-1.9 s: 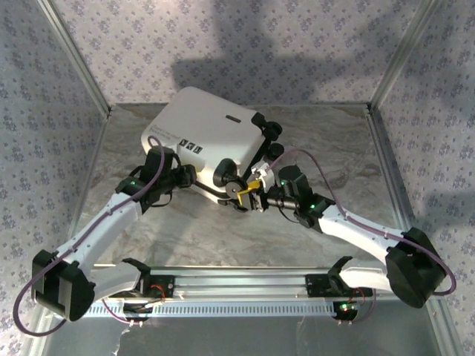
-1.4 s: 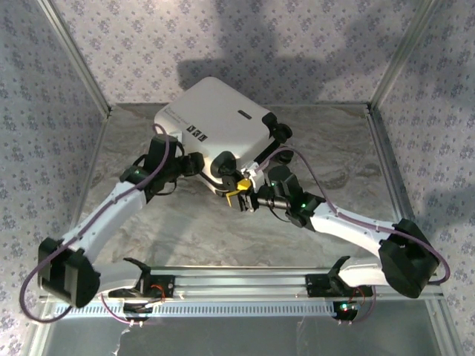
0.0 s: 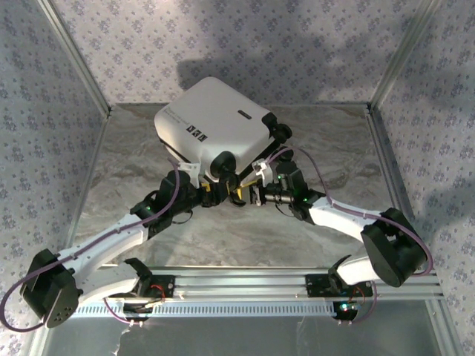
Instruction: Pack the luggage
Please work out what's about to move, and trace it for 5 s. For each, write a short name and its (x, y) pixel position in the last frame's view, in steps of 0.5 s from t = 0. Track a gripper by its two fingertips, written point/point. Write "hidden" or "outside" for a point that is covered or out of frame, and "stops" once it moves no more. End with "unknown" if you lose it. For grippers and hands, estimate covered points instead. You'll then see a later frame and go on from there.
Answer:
robot's left gripper: (212, 187)/(227, 187) (219, 182)/(233, 182) (221, 185)/(235, 183) (225, 180)/(239, 176) (224, 181)/(236, 174) (224, 184)/(236, 175) (229, 181)/(236, 174) (226, 182)/(233, 175) (223, 180)/(229, 174) stops
robot's right gripper: (238, 191)/(242, 188) (234, 193)/(238, 190) (231, 194)/(235, 191) (230, 193)/(233, 190) (230, 192)/(234, 189) (231, 194)/(234, 190) (231, 194)/(234, 190) (232, 199)/(238, 192) (224, 194)/(232, 185) (235, 205)/(243, 197) (224, 195)/(232, 187)

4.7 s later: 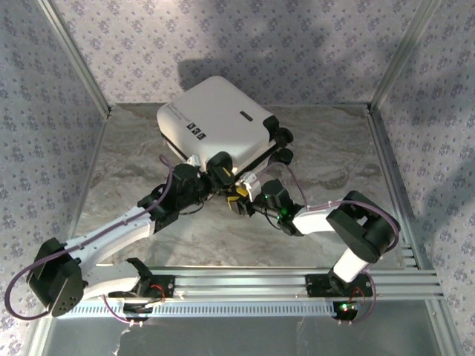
white wheeled suitcase: (220, 135) (221, 135) (222, 136) (223, 137) (225, 138) (230, 138) (231, 138) (231, 138) (231, 138) (233, 135) (236, 132)
robot's left gripper: (222, 180)/(228, 174) (222, 180)/(227, 174) (219, 182)/(224, 176) (212, 185)/(217, 179) (207, 187)/(213, 182) (202, 164)/(205, 162) (235, 185)/(250, 185) (240, 189)/(258, 188) (240, 185)/(260, 183) (243, 183)/(256, 180) (240, 179)/(243, 178)
robot's right gripper: (229, 199)/(237, 191) (224, 193)/(231, 187) (227, 192)/(227, 191) (243, 182)/(243, 182) (270, 168)/(270, 168) (284, 162)/(284, 162) (283, 163)/(283, 163) stops

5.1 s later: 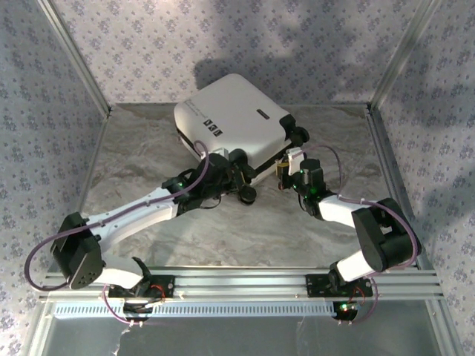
white wheeled suitcase: (237, 131) (238, 130) (239, 128) (240, 127) (243, 128) (238, 132) (233, 138) (231, 144) (230, 145) (229, 142) (229, 141)
robot's left gripper: (237, 178)/(239, 177) (195, 161)/(200, 160) (224, 173)/(245, 172) (223, 171)/(242, 171) (222, 167)/(229, 167) (210, 172)/(219, 170) (202, 177)/(211, 174) (194, 188)/(203, 186) (198, 184)/(206, 182) (199, 179)/(207, 176) (204, 180)/(212, 177)
robot's right gripper: (280, 166)/(280, 166) (282, 163)/(282, 163) (281, 163)/(281, 163) (280, 163)/(280, 163) (281, 163)/(281, 163) (278, 165)/(278, 165) (281, 167)/(281, 167) (295, 162)/(295, 162) (275, 182)/(281, 179) (264, 177)/(275, 172) (264, 173)/(276, 170)

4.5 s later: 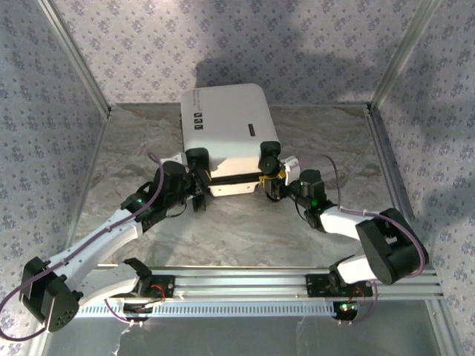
white wheeled suitcase: (229, 142) (229, 141) (229, 140) (232, 139) (232, 139) (232, 138) (229, 139) (222, 142) (216, 143) (210, 141) (210, 141)
robot's left gripper: (199, 179)/(207, 176) (204, 181)/(212, 177) (206, 181)/(214, 178) (209, 180)/(217, 177) (210, 179)/(217, 176) (209, 179)/(217, 176) (210, 180)/(218, 177) (196, 184)/(203, 180) (175, 177)/(182, 174) (160, 167)/(167, 164) (155, 154)/(170, 149)
robot's right gripper: (264, 177)/(275, 172) (264, 173)/(276, 170) (261, 185)/(273, 183) (256, 180)/(266, 178) (263, 181)/(275, 179) (266, 178)/(270, 177) (273, 176)/(273, 176) (281, 172)/(281, 172) (263, 181)/(263, 181) (245, 187)/(245, 187) (243, 190)/(243, 190)

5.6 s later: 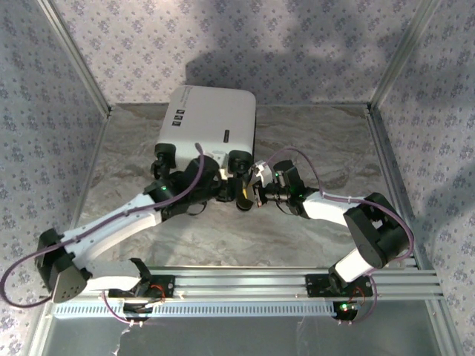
white wheeled suitcase: (210, 142) (210, 142) (210, 142) (210, 142) (209, 143) (206, 147) (207, 150) (209, 153) (211, 156) (212, 150) (205, 142)
robot's left gripper: (222, 181)/(239, 184) (233, 177)/(251, 180) (235, 175)/(252, 178) (240, 176)/(246, 177) (234, 178)/(244, 180) (227, 184)/(236, 187) (222, 195)/(230, 198) (218, 204)/(226, 209) (208, 197)/(216, 200) (202, 190)/(208, 192) (195, 180)/(202, 181)
robot's right gripper: (244, 190)/(244, 190) (244, 190)/(244, 190) (245, 189)/(245, 189) (246, 189)/(246, 189) (246, 189)/(246, 189) (247, 192)/(247, 191) (258, 178)/(258, 178) (274, 159)/(274, 159) (277, 156)/(277, 156) (278, 159)/(278, 159) (272, 183)/(273, 183)

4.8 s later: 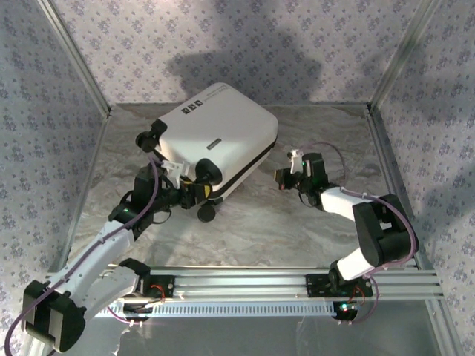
white wheeled suitcase: (211, 147) (197, 136) (195, 141) (192, 147) (193, 149) (193, 148) (201, 144) (212, 143) (208, 141) (196, 143) (189, 145)
robot's left gripper: (199, 186)/(206, 187) (188, 174)/(195, 174) (184, 172)/(190, 171) (199, 187)/(205, 189) (205, 197)/(216, 201) (165, 180)/(180, 176) (155, 172)/(168, 164) (155, 153)/(167, 145) (148, 152)/(161, 144) (147, 156)/(163, 147) (143, 188)/(158, 174)
robot's right gripper: (276, 172)/(276, 172) (270, 188)/(270, 188) (273, 184)/(275, 183) (267, 126)/(282, 125) (252, 104)/(266, 105) (238, 110)/(250, 110) (254, 126)/(266, 126) (260, 146)/(275, 145) (255, 144)/(270, 143) (248, 149)/(262, 147) (238, 150)/(249, 142)

